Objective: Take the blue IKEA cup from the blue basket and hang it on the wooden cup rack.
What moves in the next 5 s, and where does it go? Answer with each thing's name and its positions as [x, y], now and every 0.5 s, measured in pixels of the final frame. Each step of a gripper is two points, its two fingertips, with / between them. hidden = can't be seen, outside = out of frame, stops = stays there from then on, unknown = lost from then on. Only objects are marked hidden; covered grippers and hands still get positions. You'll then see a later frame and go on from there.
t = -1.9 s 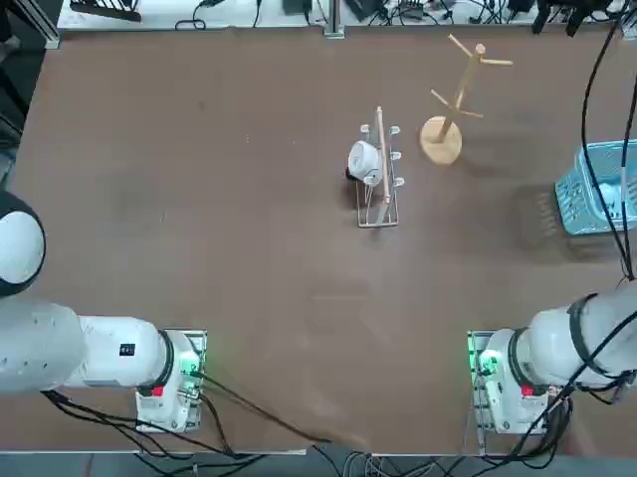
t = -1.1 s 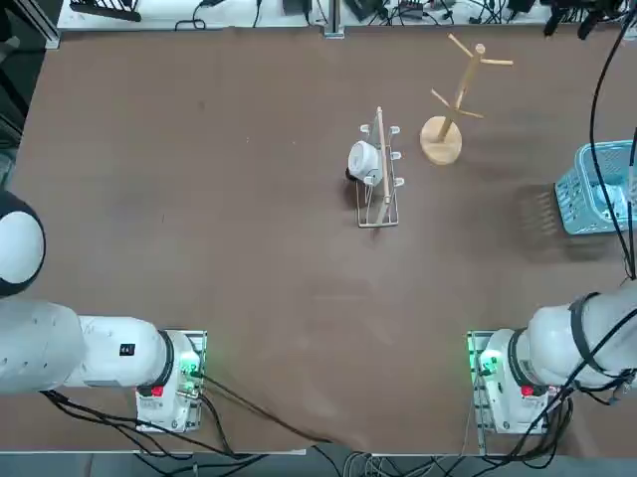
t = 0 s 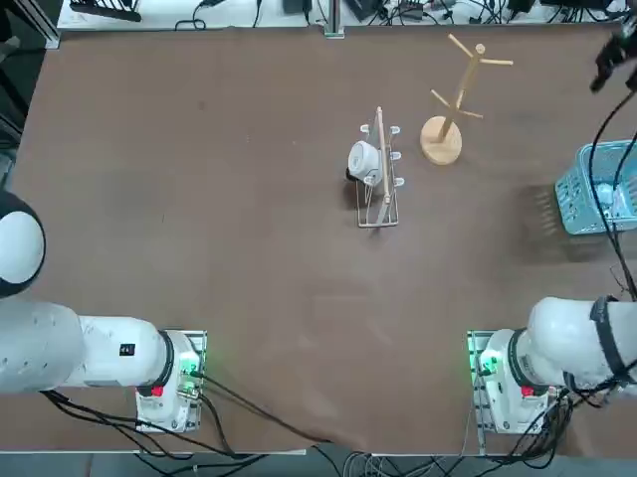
right gripper: [594, 90]/[631, 88] [618, 151]/[635, 149] [611, 163]/[635, 162] [605, 175]/[635, 176] [600, 181]/[634, 182] [596, 184]/[629, 186] [592, 187]/[626, 189] [592, 189]/[625, 191] stops

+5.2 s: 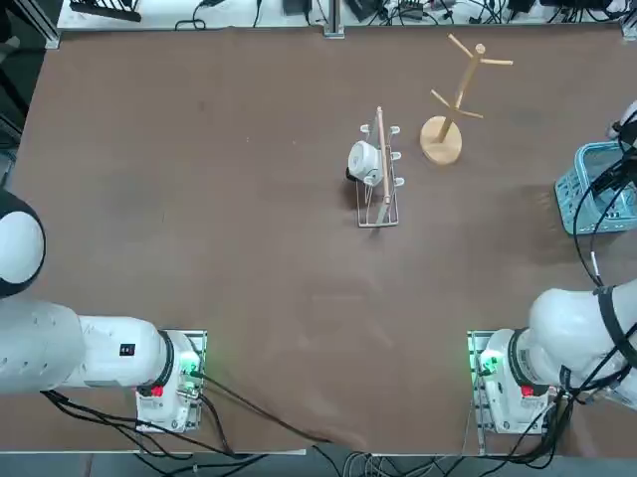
light blue cup: [609, 197] [609, 197] [609, 197] [609, 197] [609, 197] [609, 196] [609, 194] [612, 187] [617, 180] [623, 173] [630, 161]
right gripper: [593, 195]/[625, 197] [594, 197]/[625, 199] [595, 198]/[625, 200] [595, 200]/[625, 202] [596, 201]/[623, 202] [596, 199]/[622, 200] [595, 197]/[621, 198] [597, 190]/[625, 191] [604, 183]/[631, 184] [616, 173]/[635, 176] [630, 157]/[635, 163]

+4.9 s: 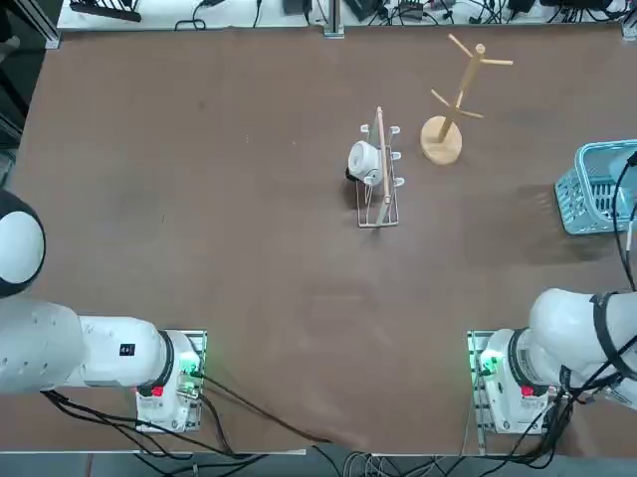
light blue cup: [627, 168] [635, 142] [635, 102] [615, 67] [594, 31] [574, 30] [558, 43] [543, 43] [528, 49] [519, 50] [511, 49]
right gripper: [627, 164]/[635, 169] [635, 136]/[635, 145] [635, 97]/[635, 105] [619, 60]/[621, 59] [602, 23]/[604, 13] [583, 24]/[582, 11] [567, 39]/[564, 25] [552, 39]/[549, 26] [537, 45]/[534, 33] [527, 47]/[524, 35] [518, 47]/[516, 34]

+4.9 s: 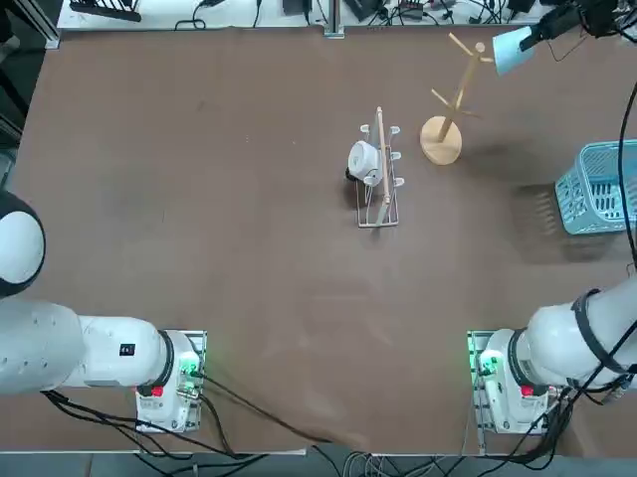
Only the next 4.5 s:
light blue cup: [513, 50] [505, 49] [504, 49] [501, 58] [498, 67] [497, 72] stops
right gripper: [521, 47]/[518, 34] [512, 47]/[510, 34] [511, 47]/[509, 34] [513, 46]/[511, 33] [515, 45]/[513, 33] [534, 39]/[531, 28] [574, 29]/[567, 18] [603, 33]/[586, 29] [608, 38]/[580, 35] [607, 41]/[570, 37]

